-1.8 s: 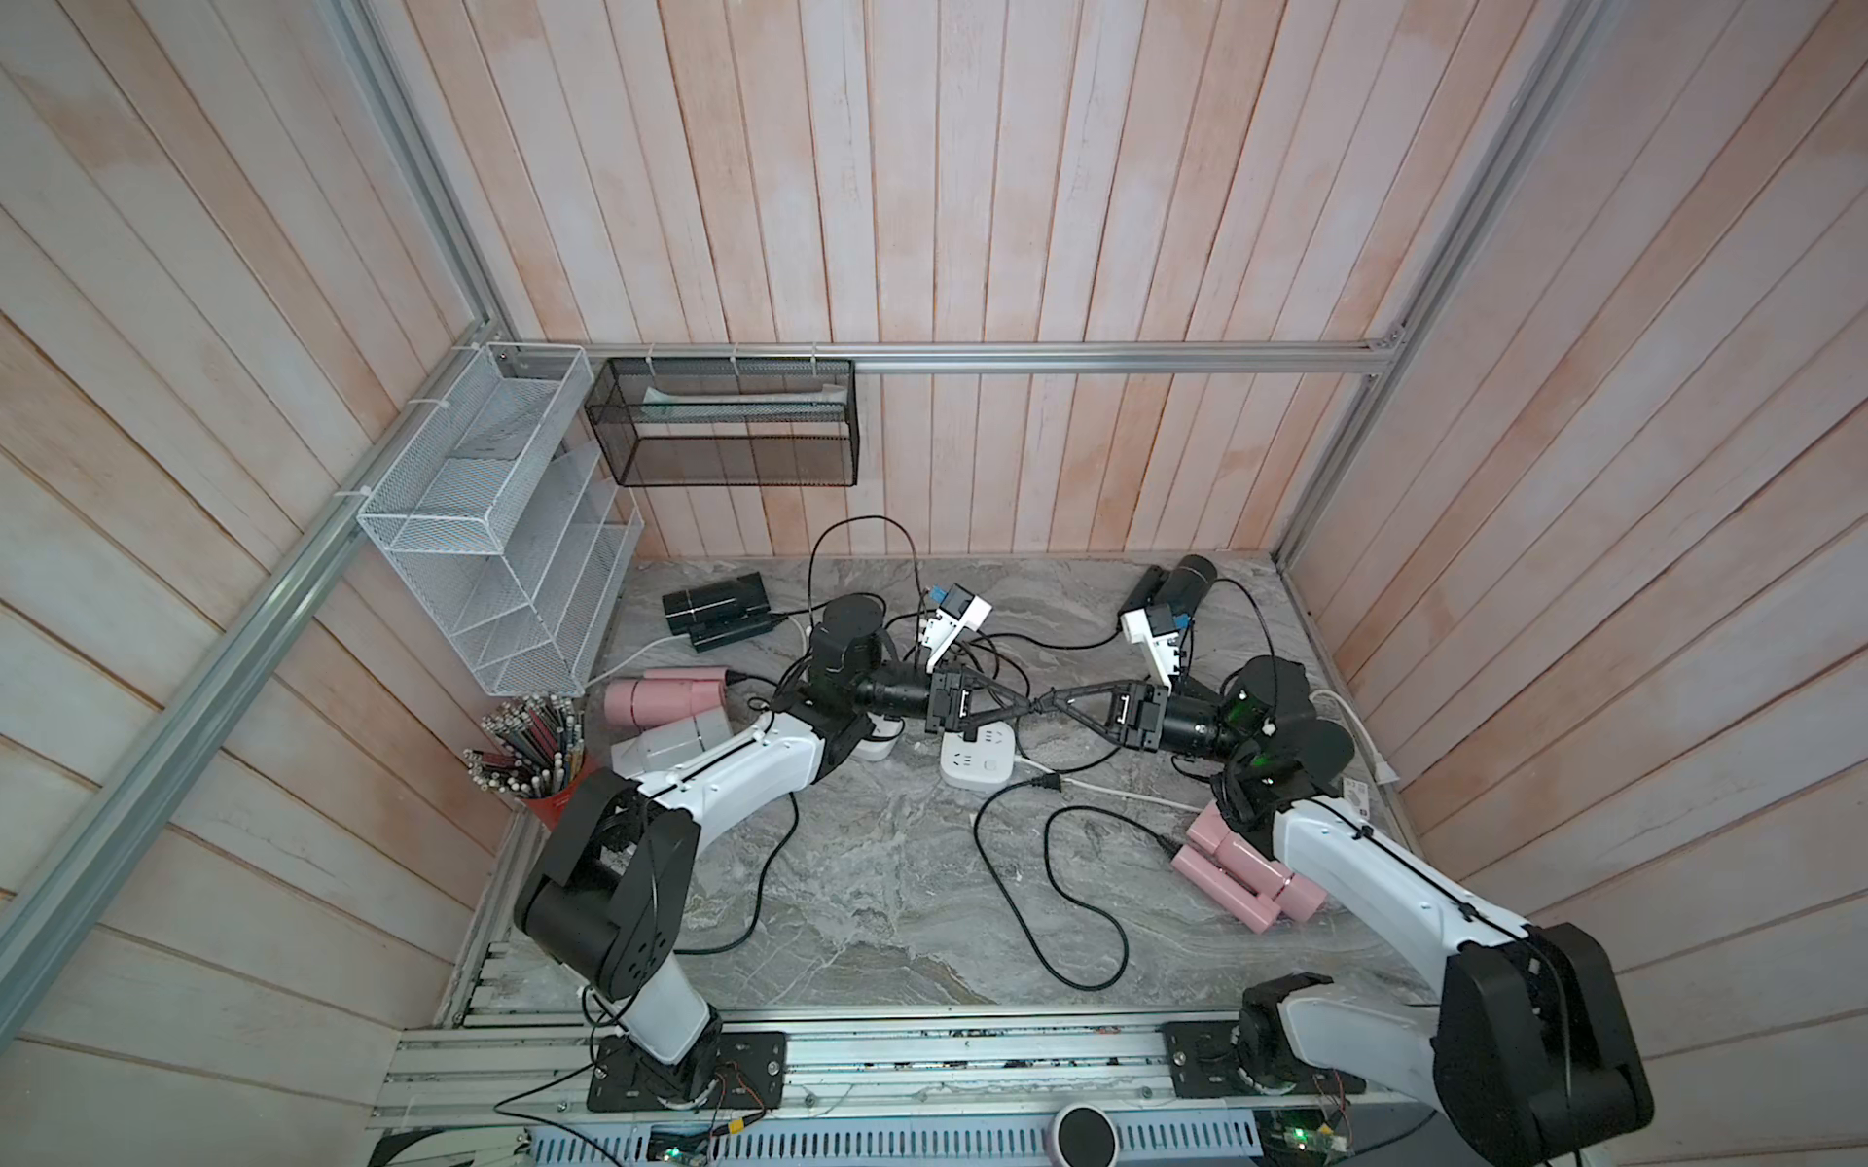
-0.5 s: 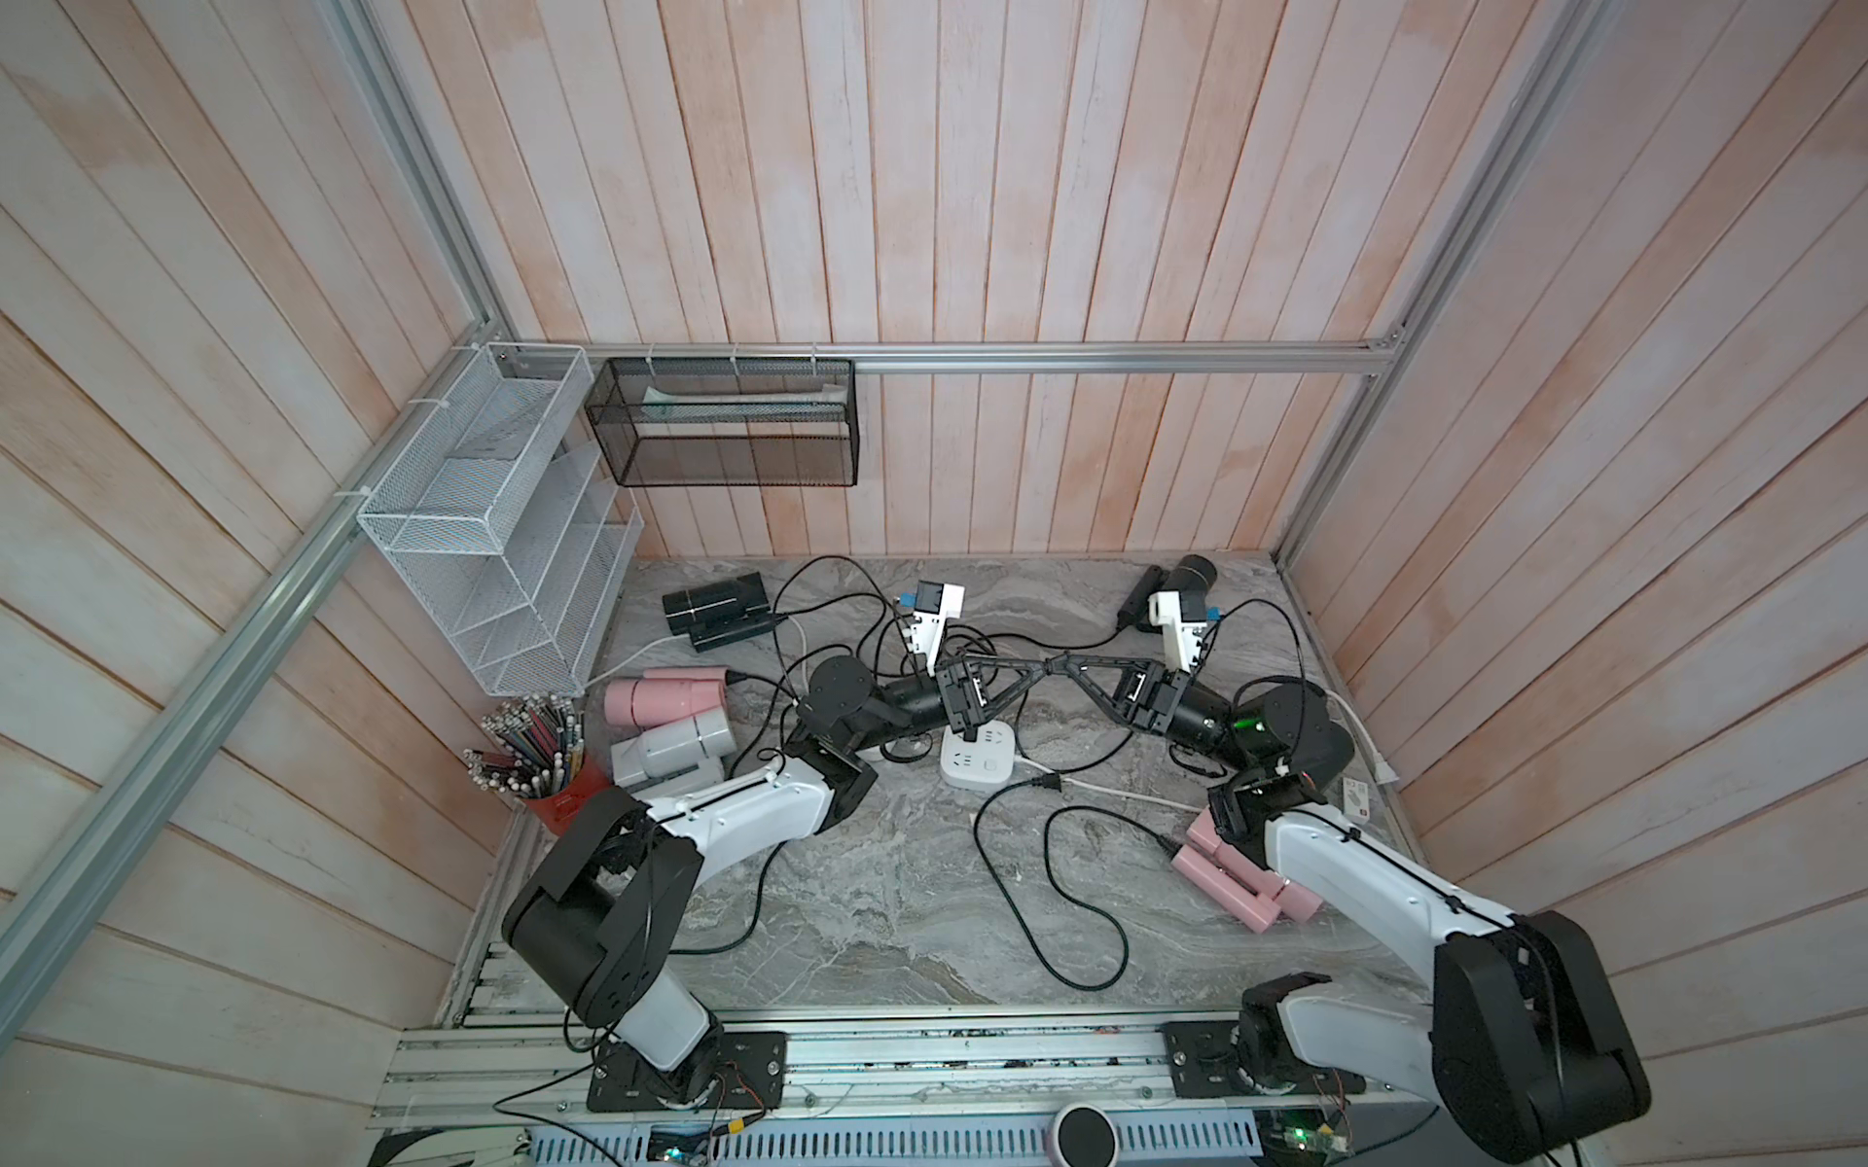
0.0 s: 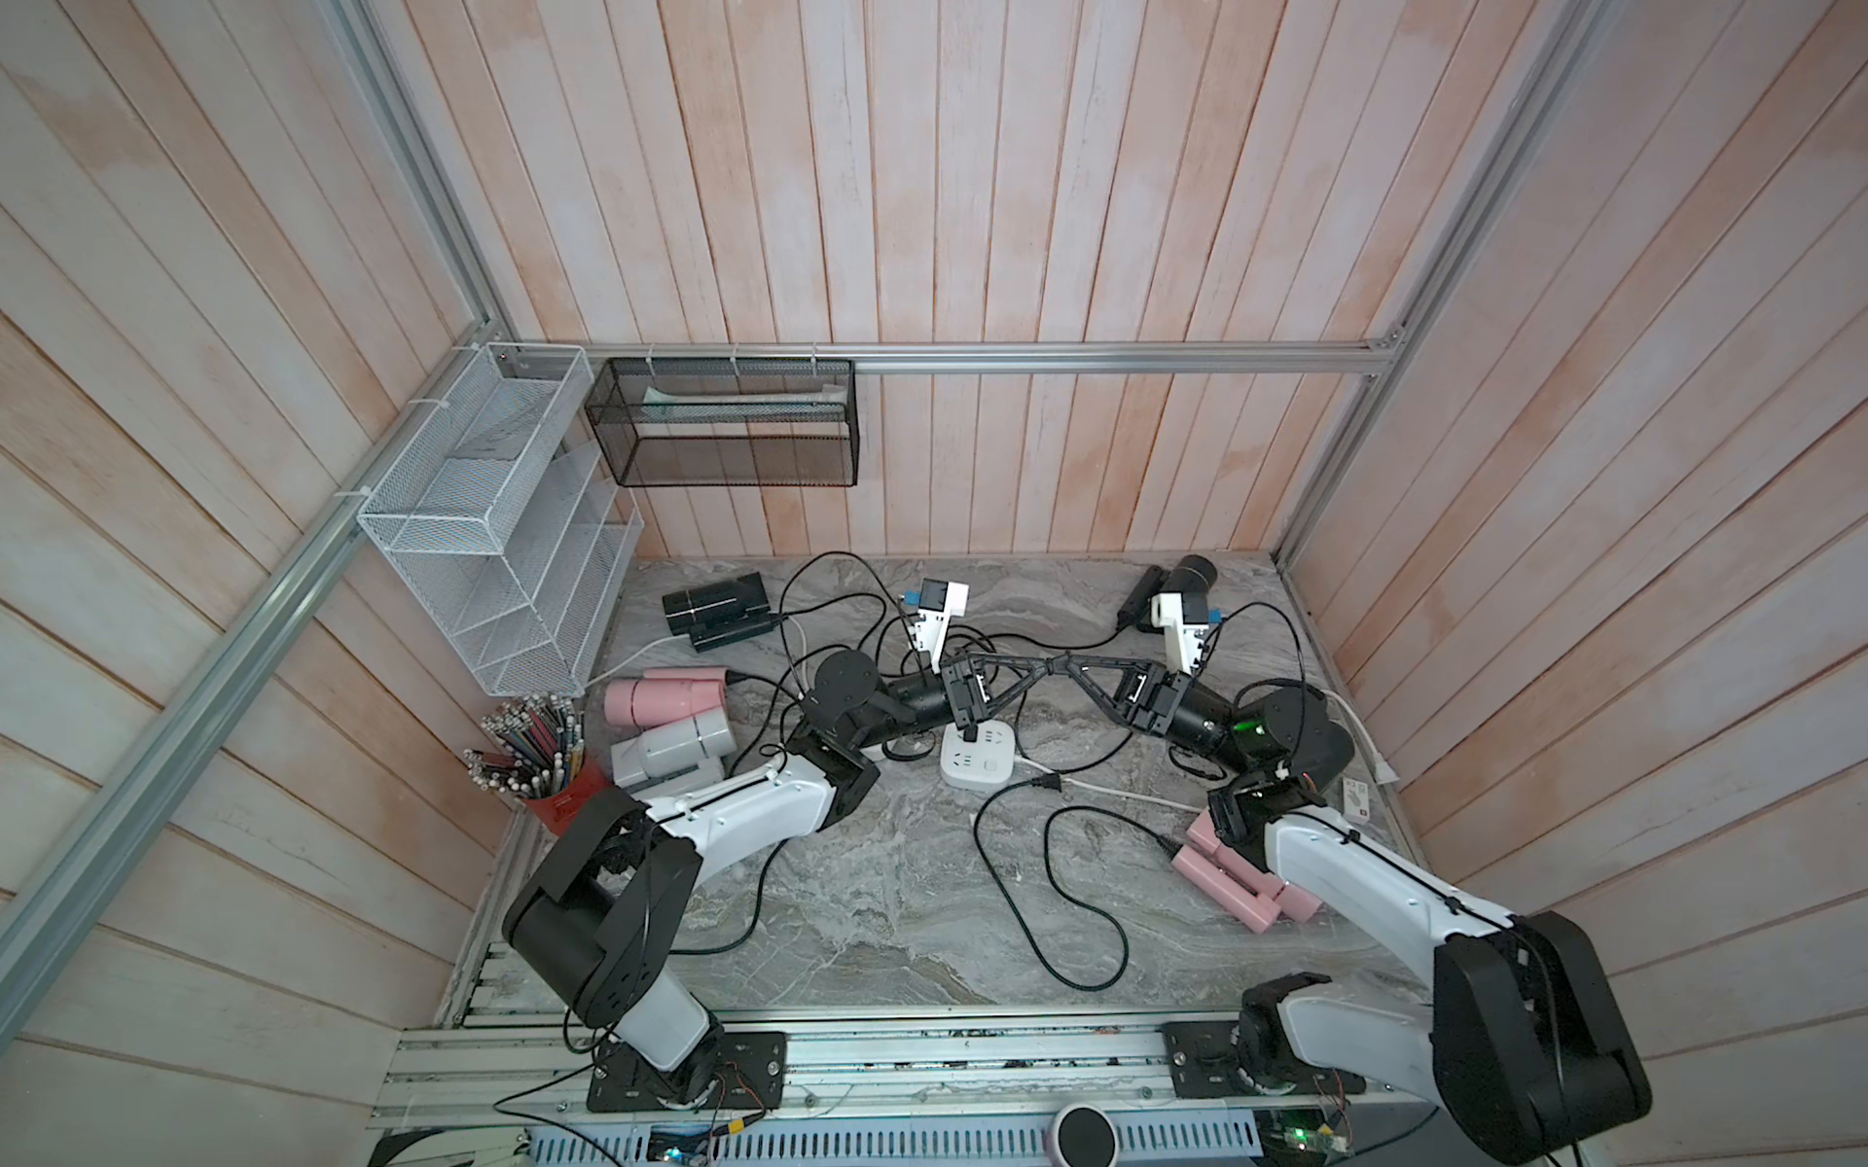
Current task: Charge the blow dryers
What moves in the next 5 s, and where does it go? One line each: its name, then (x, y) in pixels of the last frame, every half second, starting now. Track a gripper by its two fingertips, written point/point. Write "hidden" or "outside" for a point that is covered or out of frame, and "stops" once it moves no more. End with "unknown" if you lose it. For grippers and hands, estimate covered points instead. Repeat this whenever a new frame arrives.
black plug of dark blow dryer: (1051, 665) (1027, 619) (1019, 659) (1001, 712) (997, 719) (993, 725) (989, 732) stops
left gripper: (1045, 662)/(1045, 674) (1036, 610)/(1036, 624) (1027, 651)/(1024, 668) (1010, 712)/(992, 721) (1006, 720)/(987, 725) (1002, 727)/(983, 730) (998, 735)/(978, 735) stops
right gripper: (1062, 656)/(1062, 668) (1074, 659)/(1071, 671) (1089, 686)/(1089, 700) (1086, 718)/(1089, 732) (1080, 720)/(1083, 734) (1074, 722)/(1077, 736) (1068, 724)/(1071, 738) stops

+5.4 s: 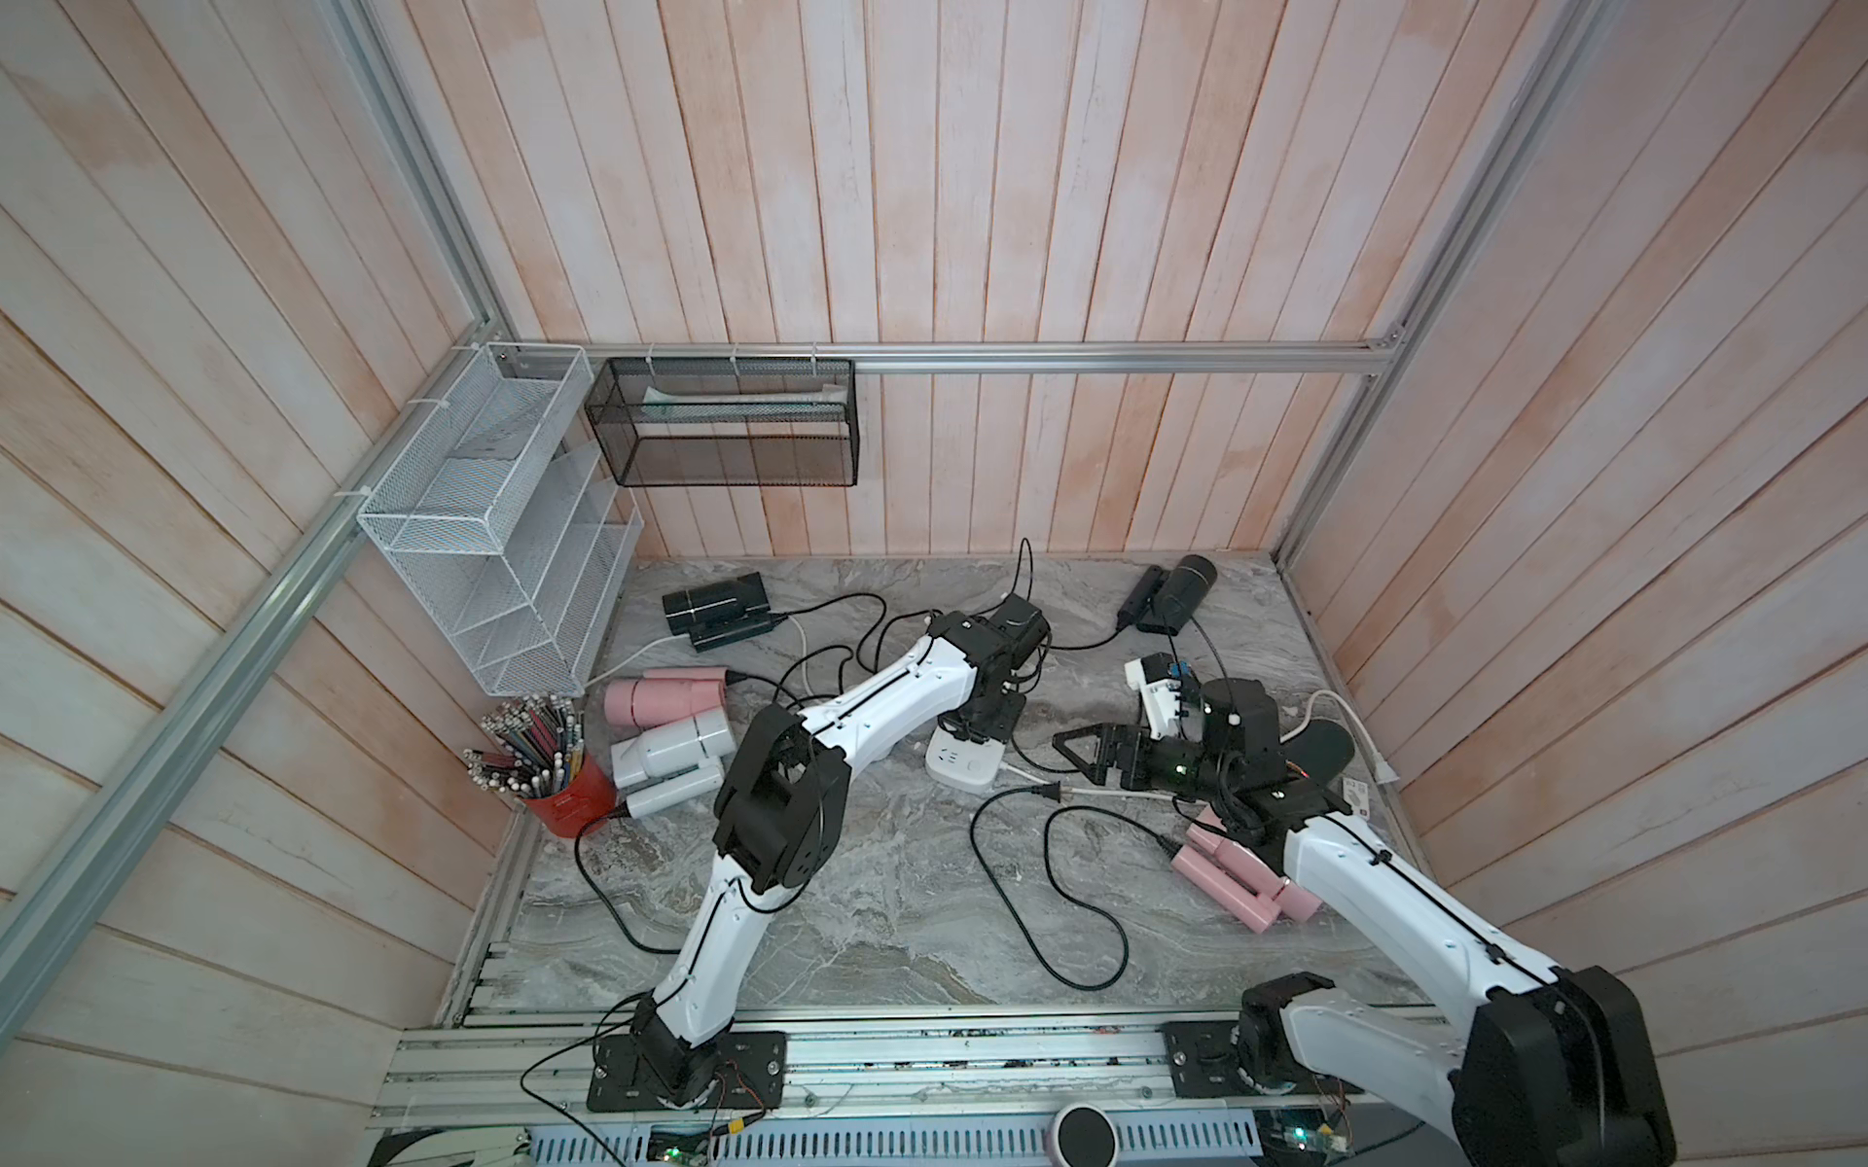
left gripper: (989, 738)/(969, 735) (989, 738)/(969, 735) (989, 738)/(969, 735) (989, 738)/(969, 735) (996, 730)/(971, 723) (999, 734)/(967, 728) (988, 740)/(971, 763) (970, 775)/(962, 795) (972, 788)/(965, 806) stops
right gripper: (1051, 732)/(1054, 747) (1051, 732)/(1054, 747) (1051, 732)/(1054, 747) (1057, 729)/(1060, 744) (1071, 739)/(1074, 753) (1070, 745)/(1074, 760) (1066, 762)/(1071, 779) (1052, 780)/(1058, 800) (1041, 782)/(1047, 802) stops

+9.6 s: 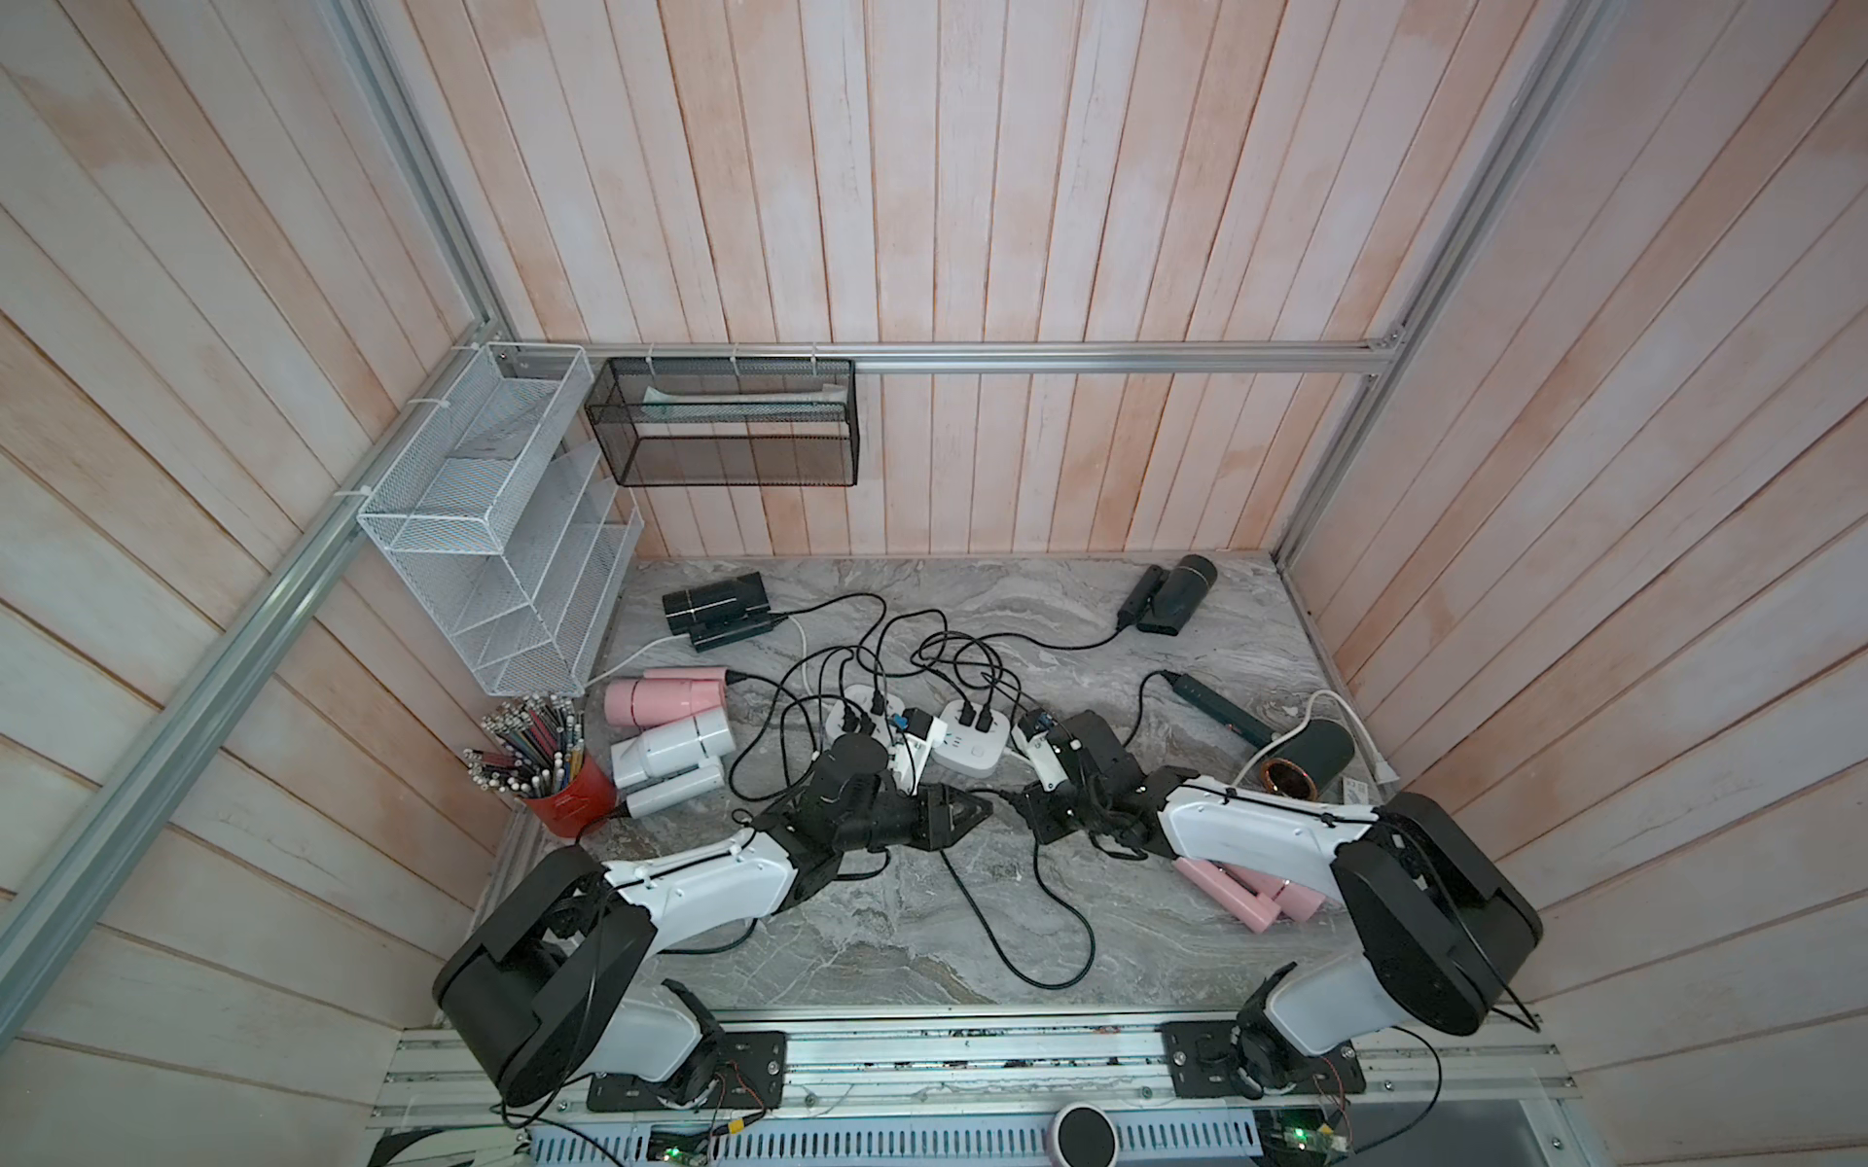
black plug of pink blow dryer: (1013, 799) (998, 773) (990, 759) (986, 778) (980, 767) (967, 741) stops
left gripper: (992, 799)/(986, 814) (998, 788)/(992, 805) (986, 778)/(981, 795) (984, 774)/(981, 789) (980, 761)/(978, 776) (971, 734)/(968, 750) (964, 714)/(960, 731) stops
right gripper: (1007, 791)/(1010, 805) (998, 767)/(995, 782) (995, 759)/(993, 771) (988, 776)/(988, 791) (988, 773)/(988, 788) (1000, 765)/(1002, 780) (1012, 760)/(1015, 774) stops

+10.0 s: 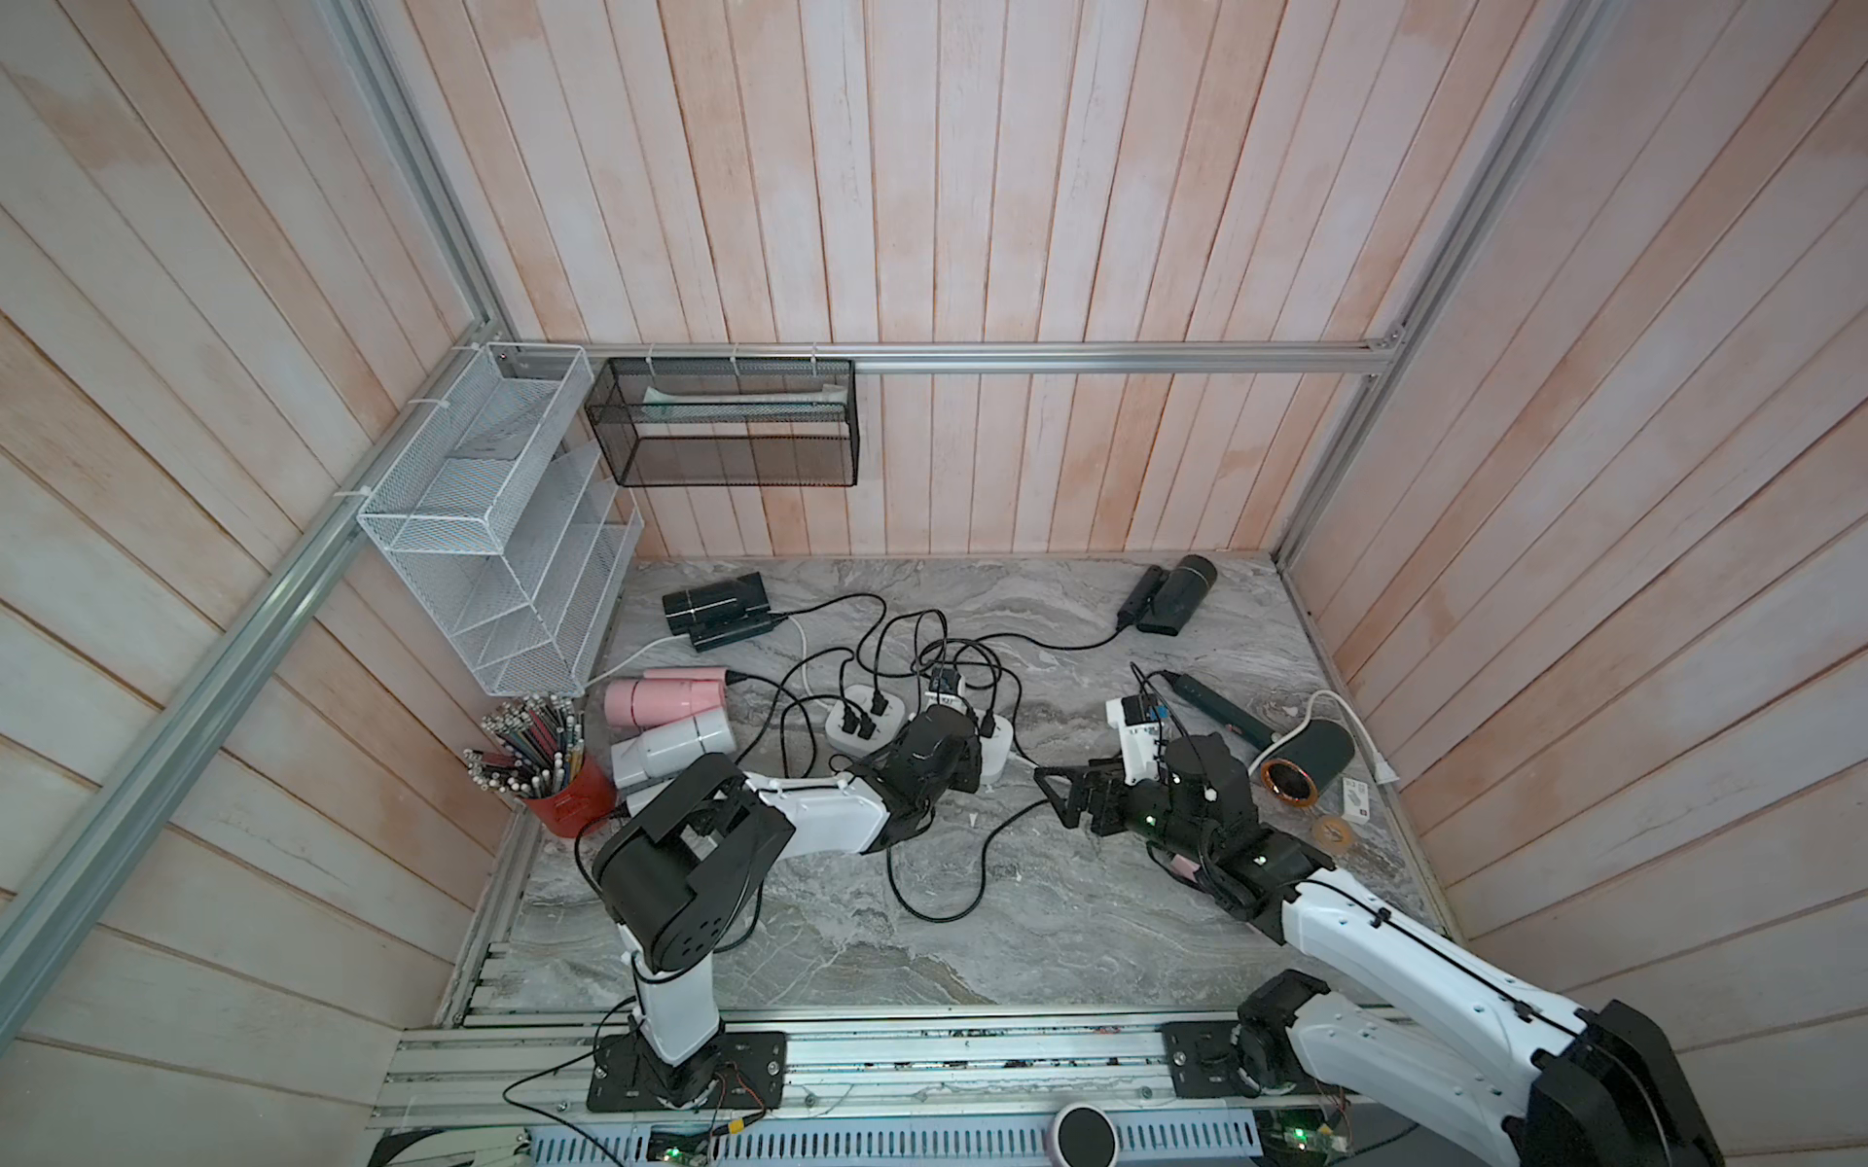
left gripper: (972, 741)/(957, 747) (972, 741)/(957, 747) (975, 741)/(960, 747) (984, 741)/(969, 747) (991, 742)/(975, 748) (996, 742)/(979, 756) (988, 736)/(976, 766) (959, 739)/(948, 771) (941, 775)/(931, 804) (934, 789)/(924, 815) (955, 755)/(944, 781)

